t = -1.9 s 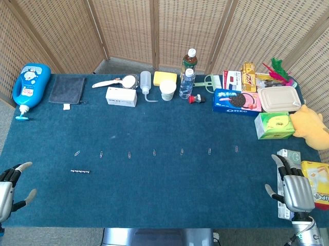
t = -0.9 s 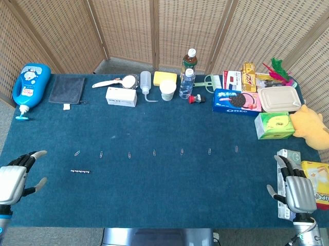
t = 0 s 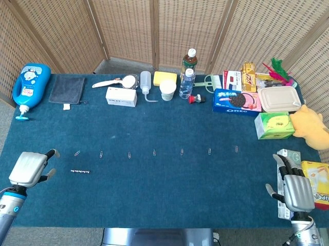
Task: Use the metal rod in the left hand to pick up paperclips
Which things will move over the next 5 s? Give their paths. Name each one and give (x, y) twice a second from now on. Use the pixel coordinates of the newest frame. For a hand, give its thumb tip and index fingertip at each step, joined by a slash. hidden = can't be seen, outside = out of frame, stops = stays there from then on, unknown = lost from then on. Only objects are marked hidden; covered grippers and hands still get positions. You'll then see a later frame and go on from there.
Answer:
beaded metal rod: (80, 171) (80, 171) (80, 171) (80, 171) (80, 171) (80, 171) (81, 171) (81, 172) (80, 171) (76, 164) (69, 157)
left robot hand: (54, 170)/(59, 156) (59, 170)/(61, 161) (65, 171)/(66, 165) (68, 170)/(69, 166) (71, 171)/(73, 167) (73, 172)/(74, 168) (74, 172)/(75, 168) (75, 173)/(76, 169) (74, 172)/(75, 168) (69, 165)/(70, 161) (62, 159)/(63, 155)
right robot hand: (267, 184)/(273, 155) (267, 184)/(274, 155) (268, 184)/(275, 155) (268, 184)/(276, 155) (270, 185)/(278, 155) (272, 186)/(280, 156) (272, 186)/(281, 157) stops

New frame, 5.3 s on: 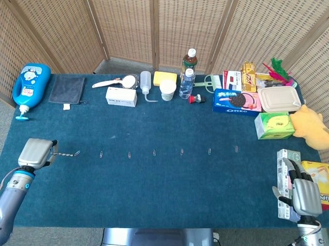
beaded metal rod: (62, 154) (62, 154) (65, 153) (75, 150) (87, 148) (92, 149) (95, 149) (108, 148) (119, 150) (121, 151) (131, 149)
paperclip: (77, 153) (77, 153) (77, 153) (86, 149) (98, 148) (103, 149) (106, 149) (118, 149) (129, 151) (131, 152) (140, 151)
paperclip: (101, 154) (101, 154) (101, 154) (101, 154) (101, 154) (102, 154) (104, 152) (117, 153) (126, 154) (129, 155) (137, 154)
paperclip: (130, 155) (130, 155) (130, 155) (130, 155) (130, 155) (130, 155) (130, 155) (130, 155) (130, 155) (129, 155) (138, 154)
left robot hand: (54, 156)/(56, 152) (55, 155)/(56, 152) (58, 154)/(59, 151) (69, 151)/(70, 147) (80, 149)/(81, 145) (86, 150)/(87, 146) (89, 150)/(90, 146) (102, 149)/(104, 145) (113, 150)/(115, 147) (116, 151)/(118, 148) (125, 149)/(127, 146)
right robot hand: (273, 187)/(283, 158) (272, 187)/(283, 158) (273, 187)/(284, 158) (275, 187)/(286, 158) (278, 188)/(290, 159) (279, 188)/(291, 159) (279, 188)/(291, 159) (281, 189)/(293, 161) (283, 191)/(297, 163) (285, 192)/(298, 164) (286, 192)/(299, 165)

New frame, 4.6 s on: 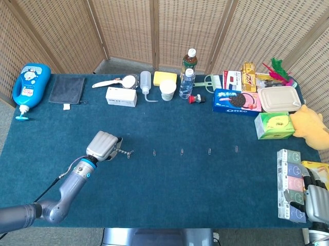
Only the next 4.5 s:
beaded metal rod: (121, 151) (133, 149) (144, 150) (145, 148) (142, 144) (121, 132) (116, 131) stops
paperclip: (131, 152) (142, 150) (153, 151) (154, 149) (151, 145) (130, 131) (122, 125) (120, 124) stops
paperclip: (129, 155) (139, 153) (150, 154) (151, 153) (148, 148) (128, 135) (121, 127) (119, 124) stops
paperclip: (129, 155) (140, 153) (150, 154) (152, 153) (148, 148) (128, 135) (121, 127) (119, 124) stops
paperclip: (154, 153) (154, 153) (154, 153) (154, 151) (149, 147) (129, 134) (120, 126) (117, 123) stops
left robot hand: (116, 151)/(118, 148) (127, 149)/(129, 145) (138, 150)/(140, 146) (140, 148)/(142, 144) (137, 144)/(139, 140) (116, 133)/(117, 129) (113, 132)/(117, 121) (107, 136)/(113, 113) (73, 154)/(73, 125) (38, 186)/(29, 157)
right robot hand: (285, 192)/(299, 165) (286, 193)/(300, 165) (289, 194)/(304, 166) (291, 195)/(306, 167) (291, 195)/(307, 167) (287, 193)/(300, 164) (286, 192)/(299, 164) (283, 190)/(296, 162) (270, 182)/(279, 152) (257, 180)/(263, 149)

